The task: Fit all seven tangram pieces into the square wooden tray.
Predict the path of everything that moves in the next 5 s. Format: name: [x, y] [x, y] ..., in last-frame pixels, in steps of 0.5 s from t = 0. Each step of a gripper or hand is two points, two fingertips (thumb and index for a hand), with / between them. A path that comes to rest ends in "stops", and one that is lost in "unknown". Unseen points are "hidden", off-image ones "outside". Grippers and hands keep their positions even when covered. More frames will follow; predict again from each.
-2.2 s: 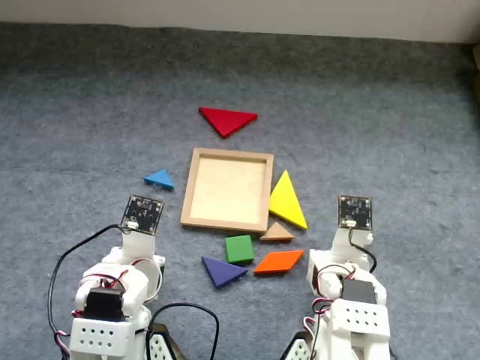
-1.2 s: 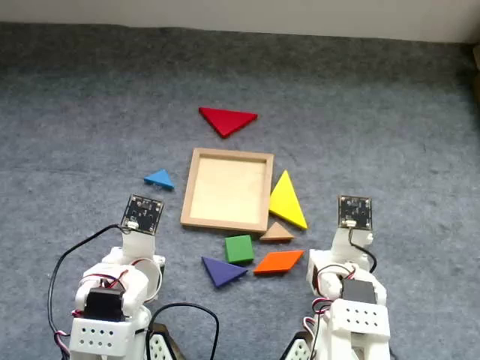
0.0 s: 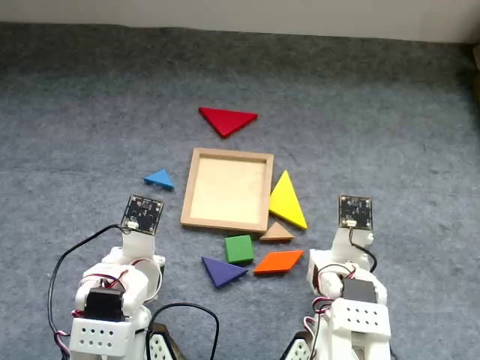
right gripper: [330, 271]/[337, 271] [341, 227]/[349, 228] [312, 196]/[321, 195] [272, 196]/[289, 192] [265, 200]/[296, 191] [265, 204]/[299, 192] [265, 209]/[300, 194] [265, 212]/[299, 195] [264, 211]/[299, 194] [263, 207]/[298, 192] [263, 201]/[298, 189]

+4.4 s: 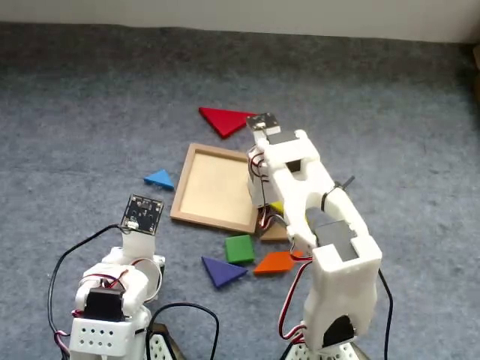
large yellow triangle: [289, 199] [288, 196] [287, 193] [288, 194] [290, 195] [290, 194] [286, 189] [268, 186] [247, 191] [242, 191] [242, 192]
right gripper: [263, 209]/[299, 193] [263, 202]/[298, 190] [263, 196]/[297, 187] [264, 198]/[298, 187] [265, 202]/[299, 188] [265, 202]/[298, 187] [262, 198]/[295, 183] [244, 192]/[279, 180] [224, 188]/[258, 187] [220, 186]/[254, 188] [220, 182]/[255, 182]

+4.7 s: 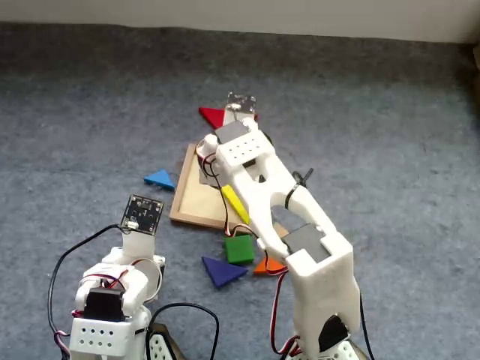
right gripper: [220, 185]/[254, 187] [221, 180]/[255, 178] [222, 175]/[255, 170] [223, 169]/[256, 161] [240, 151]/[273, 141] [261, 128]/[294, 117] [277, 120]/[309, 108] [281, 116]/[312, 107] [280, 111]/[311, 104] [278, 108]/[309, 104] [276, 111]/[306, 107]
human hand: outside outside outside outside outside outside outside outside outside [322, 358]/[342, 358] [310, 358]/[330, 358]

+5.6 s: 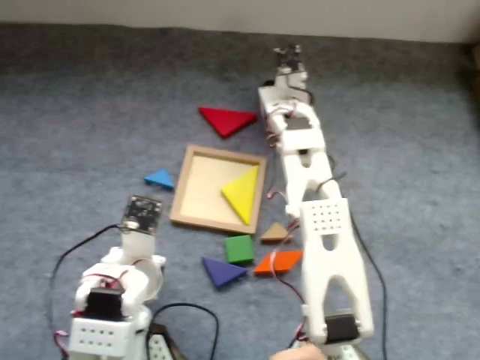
large red triangle: [227, 121] [227, 121] [226, 121] [226, 121] hidden hidden hidden [269, 130] [272, 132] [272, 132] [280, 151]
right gripper: [273, 113]/[298, 110] [269, 124]/[284, 121] [261, 125]/[275, 123] [248, 125]/[261, 122] [225, 123]/[241, 118] [213, 125]/[229, 118] [241, 142]/[255, 136] [269, 158]/[281, 153] [288, 138]/[301, 135] [280, 133]/[293, 131] [286, 150]/[299, 148]

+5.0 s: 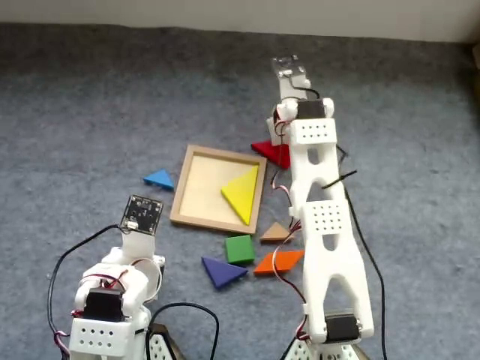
large red triangle: [280, 151] [289, 164] [282, 177] [282, 177] [282, 177] [282, 177] [282, 177] [282, 177] [283, 177] [283, 182] [282, 191]
right gripper: [286, 150]/[299, 148] [309, 162]/[321, 157] [304, 187]/[316, 182] [294, 207]/[305, 200] [279, 224]/[290, 216] [265, 198]/[284, 186] [259, 182]/[289, 165] [262, 183]/[293, 166] [262, 186]/[293, 170] [263, 189]/[293, 173] [264, 190]/[293, 176]

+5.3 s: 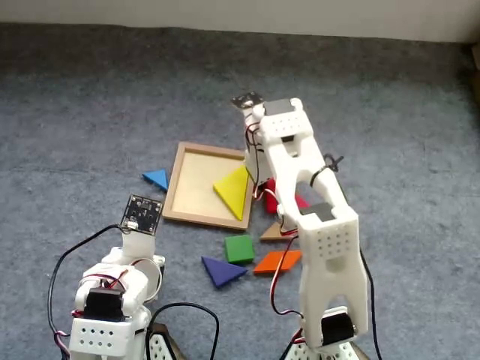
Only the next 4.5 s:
large red triangle: [282, 196] [285, 200] [286, 201] [286, 201] [286, 202] [290, 204] [295, 206] [309, 206] [322, 206] [324, 209]
right gripper: [265, 191]/[293, 178] [269, 199]/[297, 187] [266, 218]/[297, 196] [267, 217]/[296, 195] [269, 217]/[296, 194] [272, 219]/[297, 196] [277, 218]/[302, 197] [291, 211]/[319, 194] [305, 203]/[335, 191] [303, 212]/[335, 197]

